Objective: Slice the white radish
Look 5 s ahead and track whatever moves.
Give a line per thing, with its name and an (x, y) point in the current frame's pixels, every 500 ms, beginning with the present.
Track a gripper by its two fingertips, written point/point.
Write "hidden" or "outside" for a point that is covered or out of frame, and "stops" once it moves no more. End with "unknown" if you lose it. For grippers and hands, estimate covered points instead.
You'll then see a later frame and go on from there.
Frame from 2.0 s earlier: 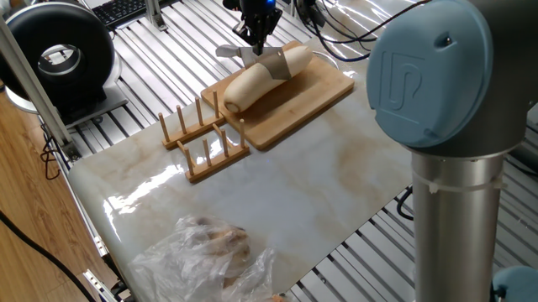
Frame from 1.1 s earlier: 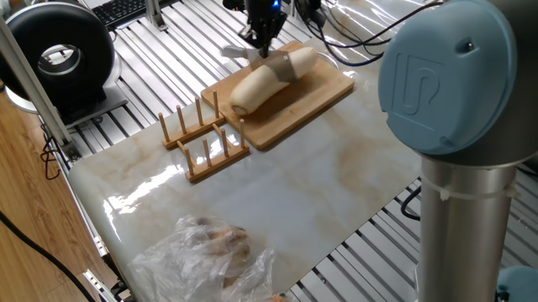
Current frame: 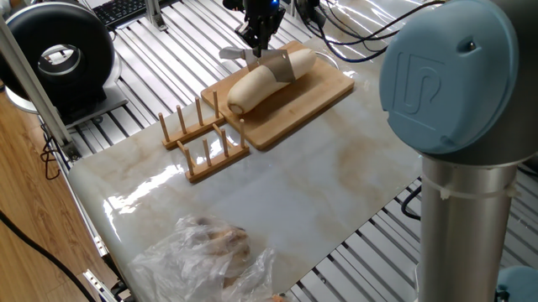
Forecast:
gripper: (257, 56)/(265, 51) (265, 57)/(270, 54) (272, 58)/(272, 58) (275, 60)/(275, 60) (277, 65)/(277, 65) (278, 66)/(278, 66) (277, 67)/(277, 67) (277, 69)/(278, 69) (279, 71)/(279, 71) (280, 73)/(280, 73) (280, 75)/(281, 75)

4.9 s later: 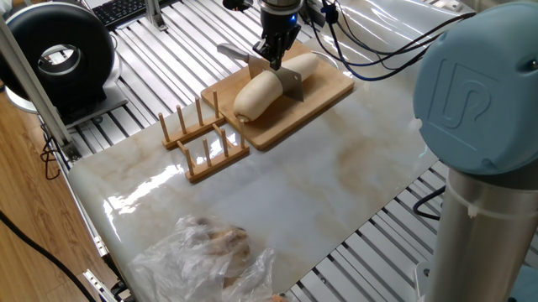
gripper: (280, 74)/(281, 74) (281, 76)/(281, 76) (281, 77)/(281, 77) (280, 78)/(280, 78) (280, 81)/(280, 80) (281, 83)/(282, 83) (281, 85)/(282, 85) (282, 86)/(282, 86) (281, 84)/(282, 84) (278, 81)/(281, 80) (276, 82)/(280, 79)

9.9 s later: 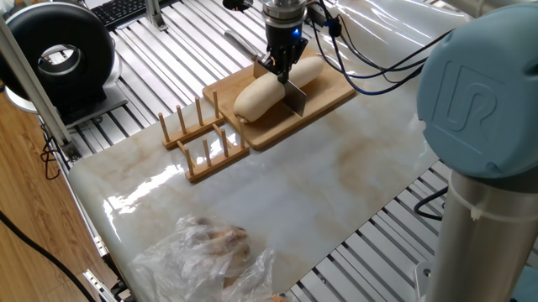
gripper: (283, 83)/(283, 83) (283, 84)/(283, 84) (283, 85)/(283, 85) (283, 87)/(284, 87) (283, 88)/(284, 88) (283, 84)/(284, 84) (281, 82)/(284, 80) (275, 82)/(284, 77) (272, 83)/(285, 75) stops

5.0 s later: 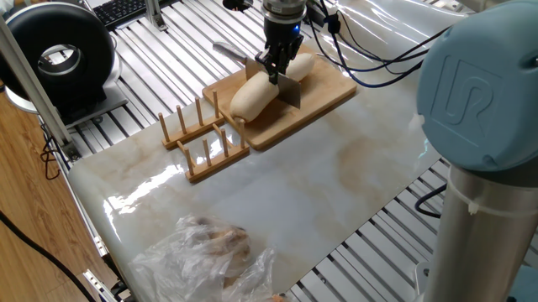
gripper: (269, 85)/(287, 73) (269, 83)/(286, 71) (270, 74)/(282, 66) (271, 69)/(280, 64) (271, 71)/(278, 67) (274, 73)/(276, 72) (276, 75)/(277, 75) (277, 78)/(277, 78) stops

